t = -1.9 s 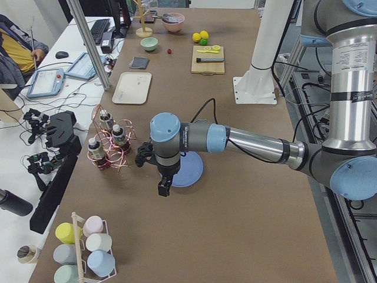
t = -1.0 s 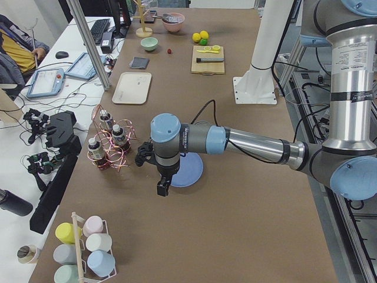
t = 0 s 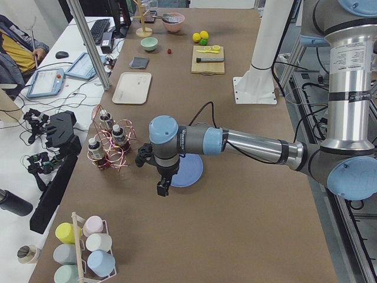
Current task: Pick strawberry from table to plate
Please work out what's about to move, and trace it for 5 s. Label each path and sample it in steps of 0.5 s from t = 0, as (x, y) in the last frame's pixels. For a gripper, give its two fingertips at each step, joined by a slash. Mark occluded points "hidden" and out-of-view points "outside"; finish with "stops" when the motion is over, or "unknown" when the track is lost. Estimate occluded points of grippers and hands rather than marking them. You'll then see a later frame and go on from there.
robot's left gripper: (166, 194)/(175, 175) (167, 194)/(175, 175) (166, 193)/(175, 174) (171, 193)/(179, 174) (173, 192)/(180, 173) (171, 195)/(178, 177) (169, 198)/(174, 181) (170, 193)/(174, 179) (172, 189)/(175, 178) (173, 190)/(175, 181) (174, 190)/(176, 182)

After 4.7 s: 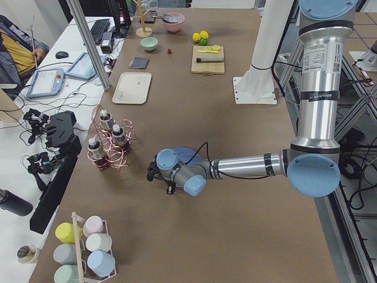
blue plate: (181, 167) (180, 164) (179, 159) (179, 129) (178, 99) (180, 87) (184, 87) (188, 86) stops
red strawberry: (169, 51) (169, 51) (169, 51) (169, 51) (169, 51) (169, 51) (169, 51) (169, 51) (169, 52) (167, 56) (169, 64)
robot's left gripper: (173, 190)/(175, 181) (174, 190)/(176, 183) (174, 175)/(175, 174) (171, 134)/(171, 134) (179, 106)/(179, 105) (186, 98)/(186, 97) (190, 97)/(189, 97) (192, 98)/(191, 97) (192, 100)/(191, 95) (193, 102)/(191, 92) (183, 102)/(182, 92)
robot's right gripper: (191, 7)/(189, 2) (191, 7)/(189, 3) (190, 8)/(188, 3) (184, 15)/(182, 11) (176, 29)/(174, 25) (171, 44)/(170, 39) (170, 51)/(169, 45) (169, 53)/(168, 47) (169, 53)/(169, 51) (166, 54)/(165, 52) (168, 67)/(167, 65)

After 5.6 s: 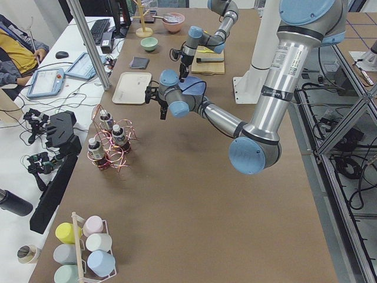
red strawberry: (181, 80) (185, 84) (189, 87) stops
robot's left gripper: (163, 119)/(164, 105) (160, 127)/(163, 113) (161, 129)/(164, 115) (160, 129)/(162, 115) (149, 135)/(153, 119) (142, 153)/(148, 136) (141, 168)/(148, 149) (144, 177)/(149, 157) (147, 185)/(152, 165) (150, 193)/(154, 172) (152, 199)/(155, 176)
robot's right gripper: (182, 82)/(181, 80) (188, 87)/(187, 85) (189, 88)/(188, 86) (189, 88)/(186, 82) (175, 65)/(172, 59) (164, 35)/(162, 30) (169, 9)/(168, 5) outside stops

